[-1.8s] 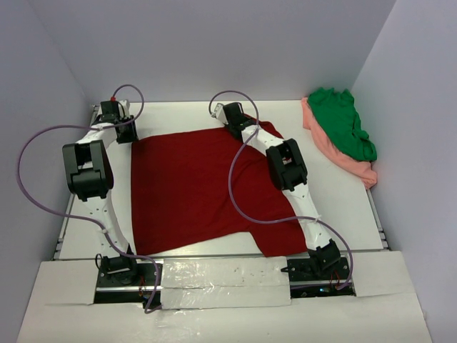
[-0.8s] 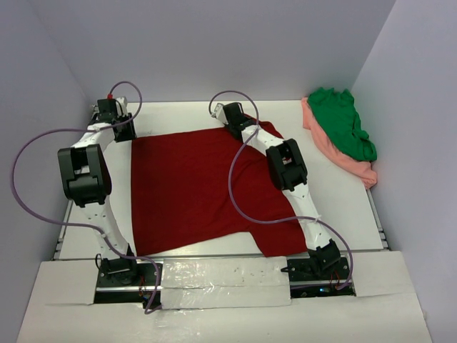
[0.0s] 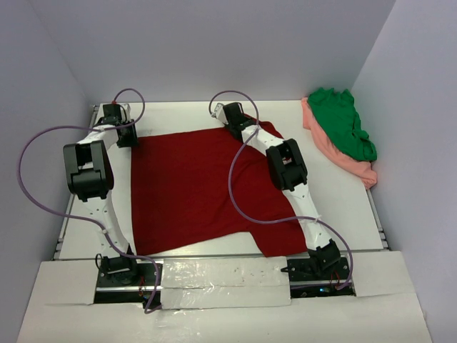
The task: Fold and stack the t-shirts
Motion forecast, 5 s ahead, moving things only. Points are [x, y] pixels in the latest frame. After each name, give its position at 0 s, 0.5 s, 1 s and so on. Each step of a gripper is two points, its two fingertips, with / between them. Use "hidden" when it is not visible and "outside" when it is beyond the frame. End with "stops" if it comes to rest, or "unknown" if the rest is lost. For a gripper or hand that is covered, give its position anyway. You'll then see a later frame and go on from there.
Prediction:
left gripper: [132, 146]/[139, 144] [133, 143]/[136, 142] [134, 142]/[136, 141] [133, 142]/[135, 141] [132, 140]/[136, 139] [131, 139]/[137, 137] [134, 136]/[141, 134] [136, 136]/[143, 135] [136, 138]/[141, 137] [136, 139]/[140, 138] [136, 141]/[139, 140]

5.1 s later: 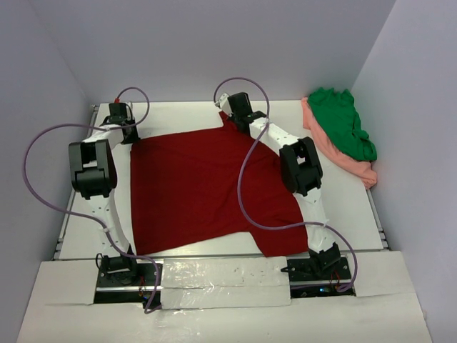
dark red t-shirt: [215, 186] [216, 186] [216, 188] [217, 190] [218, 194] [221, 196] stops
left gripper: [136, 141]/[139, 141] [134, 140]/[136, 139] [133, 144]/[135, 143] [132, 158]/[134, 158] [133, 170]/[135, 169] [135, 181]/[137, 181] [135, 185]/[137, 183] [139, 192]/[142, 186] [142, 191]/[146, 182] [143, 185]/[147, 177] [142, 184]/[146, 176]
right gripper: [234, 124]/[236, 123] [239, 120]/[241, 119] [243, 126]/[245, 124] [248, 131]/[250, 130] [255, 134]/[257, 132] [260, 136]/[263, 134] [264, 142]/[267, 140] [268, 149]/[273, 146] [265, 154]/[274, 149] [253, 157]/[262, 153] [250, 152]/[258, 148]

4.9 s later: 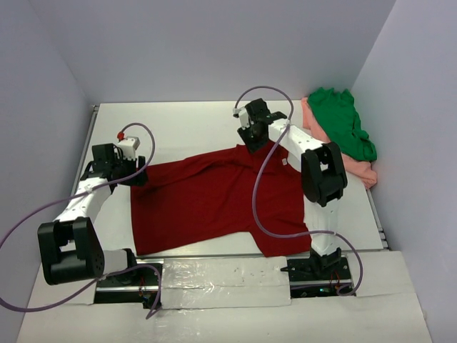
left gripper: [142, 184]/[146, 176] [141, 184]/[146, 175] [141, 184]/[145, 175] [140, 184]/[145, 175] [139, 185]/[144, 176] [139, 185]/[144, 177] [139, 186]/[144, 177] [139, 186]/[145, 178] [139, 188]/[144, 179] [137, 192]/[142, 185] [136, 197]/[139, 190]
right gripper: [249, 152]/[258, 148] [251, 154]/[259, 150] [250, 156]/[257, 152] [241, 159]/[247, 155] [243, 156]/[246, 154] [243, 156]/[246, 155] [246, 158]/[248, 157] [252, 183]/[255, 181] [257, 201]/[260, 199] [257, 196]/[261, 193] [256, 191]/[262, 187]

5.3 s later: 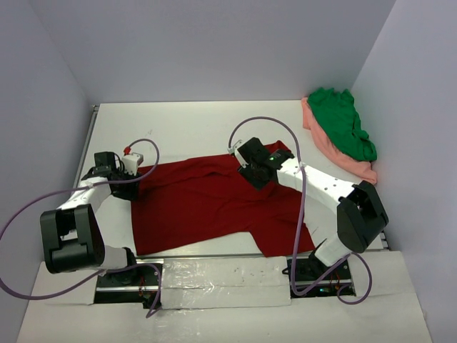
dark red t-shirt: [221, 199] [221, 199] [221, 199] [220, 199] [220, 199] [224, 198] [232, 195] [239, 194] [238, 194] [237, 192] [233, 190]
left gripper: [135, 199]/[138, 194] [131, 199]/[134, 195] [127, 199]/[130, 197] [127, 210]/[132, 202] [126, 193]/[136, 184] [124, 178]/[133, 177] [131, 183]/[139, 179] [141, 185]/[149, 178] [152, 177]/[159, 171] [160, 175]/[163, 172] [159, 171]/[163, 168]
right gripper: [256, 188]/[263, 184] [257, 188]/[263, 184] [258, 188]/[264, 184] [258, 188]/[264, 184] [256, 188]/[261, 185] [258, 181]/[262, 179] [267, 174]/[270, 172] [276, 178]/[280, 176] [275, 179]/[280, 176] [276, 179]/[281, 176] [259, 177]/[266, 173]

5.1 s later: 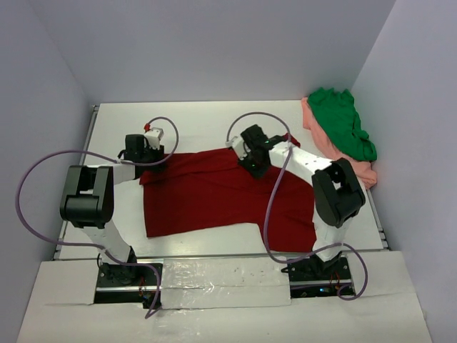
left gripper: [159, 170]/[163, 168] [149, 160]/[159, 159] [133, 157]/[143, 157] [133, 161]/[143, 160] [133, 163]/[143, 162] [134, 165]/[144, 164] [141, 173]/[150, 169] [147, 184]/[155, 178] [149, 192]/[156, 188] stops
right gripper: [256, 177]/[264, 173] [201, 179]/[205, 175] [192, 184]/[196, 181] [191, 184]/[195, 181] [194, 185]/[197, 183] [196, 186]/[200, 183] [200, 179]/[206, 175] [224, 170]/[232, 165] [260, 167]/[269, 162] [263, 181]/[272, 176] [274, 187]/[282, 182]

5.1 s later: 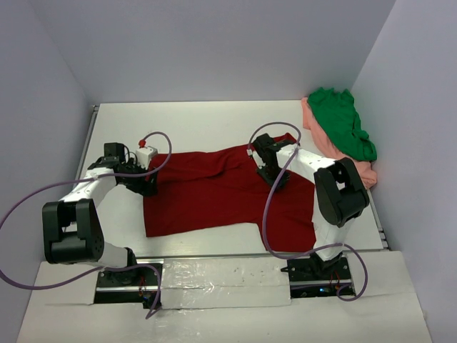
right gripper: [276, 189]/[284, 184] [272, 189]/[280, 184] [273, 188]/[279, 184] [271, 186]/[278, 182] [270, 188]/[277, 183] [268, 191]/[275, 186] [269, 189]/[275, 185] [275, 189]/[280, 185] [281, 187]/[285, 184] [287, 188]/[290, 185] [290, 189]/[293, 186]

